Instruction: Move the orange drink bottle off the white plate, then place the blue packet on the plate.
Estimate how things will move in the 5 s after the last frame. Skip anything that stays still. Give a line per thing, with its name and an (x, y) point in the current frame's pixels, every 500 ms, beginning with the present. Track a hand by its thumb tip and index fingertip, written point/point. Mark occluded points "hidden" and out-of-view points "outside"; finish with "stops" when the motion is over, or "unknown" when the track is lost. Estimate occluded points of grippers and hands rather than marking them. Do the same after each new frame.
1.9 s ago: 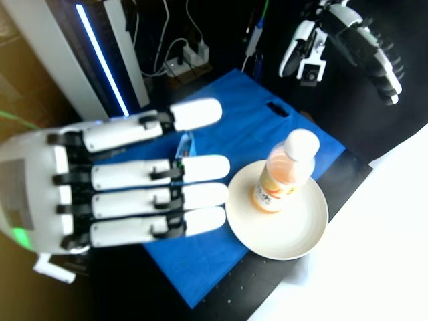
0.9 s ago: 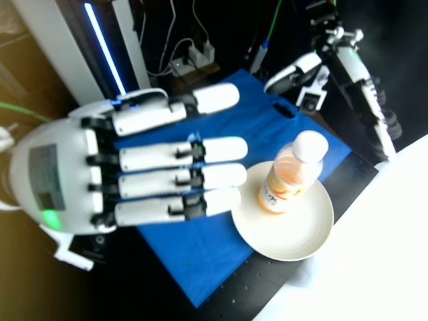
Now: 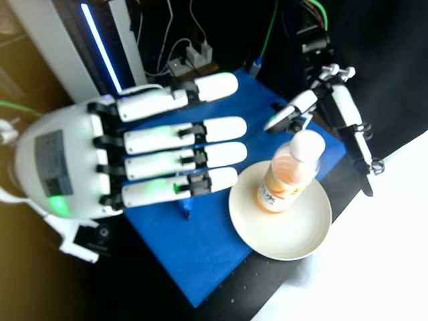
orange drink bottle: (288, 173) (288, 173) (288, 173) (287, 170) (286, 159) (287, 118) (282, 83) (269, 71) (257, 82) (251, 94) (247, 100)
left robot hand: (165, 95)/(237, 82) (169, 92)/(242, 75) (171, 92)/(244, 76) (174, 90)/(246, 73) (176, 87)/(248, 71) (175, 87)/(248, 70) (176, 86)/(248, 69) (177, 86)/(248, 68) (177, 86)/(250, 68) (179, 84)/(254, 66) (179, 84)/(253, 66)
right robot hand: (265, 130)/(370, 195) (252, 138)/(352, 212) (243, 146)/(336, 222) (247, 155)/(305, 211) (250, 153)/(279, 193) (247, 114)/(276, 150) (241, 79)/(267, 112) (232, 65)/(253, 95) (226, 78)/(244, 108) (223, 90)/(242, 121) (220, 92)/(239, 125)

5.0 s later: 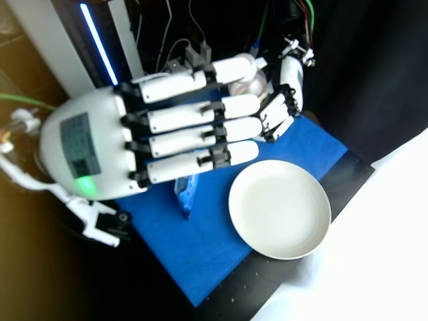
orange drink bottle: (247, 100) (246, 102) (249, 103) (255, 106) (256, 108) stops
left robot hand: (179, 84)/(253, 66) (179, 84)/(253, 67) (179, 84)/(252, 68) (179, 83)/(251, 63) (175, 93)/(254, 84) (171, 103)/(257, 105) (167, 116)/(255, 128) (162, 137)/(235, 157) (166, 152)/(218, 168) (176, 161)/(206, 167) (178, 163)/(203, 167)
right robot hand: (220, 92)/(239, 125) (219, 94)/(240, 127) (221, 96)/(245, 130) (226, 92)/(268, 143) (241, 82)/(300, 135) (255, 71)/(333, 128) (267, 62)/(359, 120) (269, 59)/(364, 114) (269, 58)/(365, 112) stops

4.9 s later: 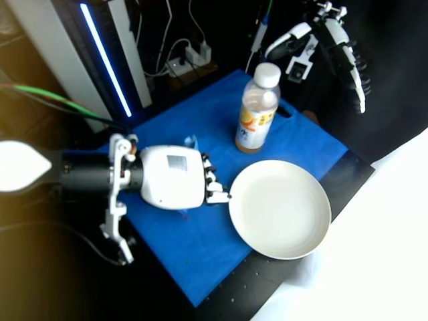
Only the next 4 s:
blue packet: (187, 177) (190, 182) (231, 179) (267, 183) (279, 196) (278, 197) (271, 203) (274, 202) (276, 200)
left robot hand: (178, 162)/(203, 167) (180, 165)/(205, 169) (219, 157)/(245, 161) (256, 162)/(282, 167) (268, 179)/(294, 183) (267, 181)/(293, 186) (261, 186)/(288, 191) (262, 180)/(307, 186) (262, 174)/(326, 182)
right robot hand: (266, 56)/(363, 112) (267, 58)/(361, 113) (271, 59)/(362, 112) (272, 58)/(364, 109) (266, 57)/(358, 111) (264, 54)/(359, 110) (259, 51)/(353, 109) (258, 47)/(351, 107) (256, 43)/(350, 106)

